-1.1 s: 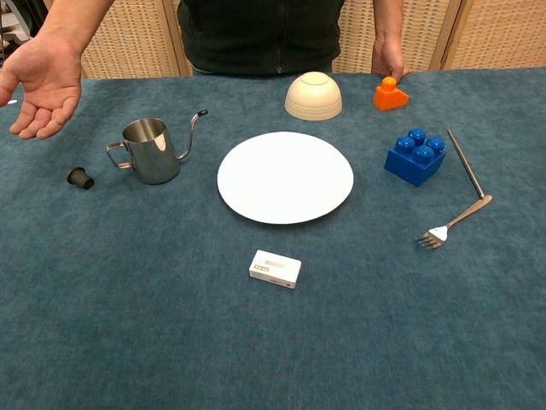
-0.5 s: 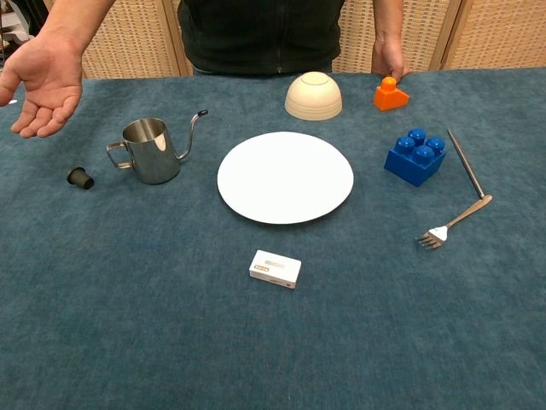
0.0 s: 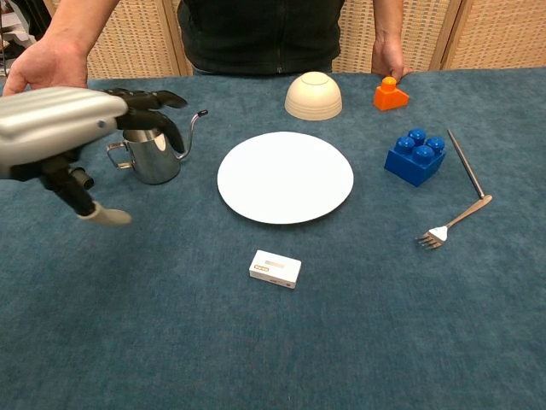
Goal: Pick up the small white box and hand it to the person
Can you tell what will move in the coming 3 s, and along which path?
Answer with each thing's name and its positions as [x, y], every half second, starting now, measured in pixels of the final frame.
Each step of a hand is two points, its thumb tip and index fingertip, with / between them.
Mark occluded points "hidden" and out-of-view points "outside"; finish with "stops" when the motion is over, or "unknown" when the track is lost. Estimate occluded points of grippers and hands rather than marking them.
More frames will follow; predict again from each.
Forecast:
small white box: [276, 269] [276, 269] [276, 269] [274, 269] [260, 226] [160, 118] [41, 66]
five-fingered robot hand: [129, 219]/[182, 152] [230, 248]/[268, 206] [250, 274]/[285, 238] [263, 282]/[290, 256] [253, 238]/[277, 217] [153, 133]/[180, 108] outside
human hand on the left: [4, 105]/[20, 132] [4, 106]/[21, 132] [4, 105]/[20, 131] [3, 104]/[19, 130] [3, 103]/[19, 129] [2, 100]/[17, 127] [1, 91]/[6, 120]

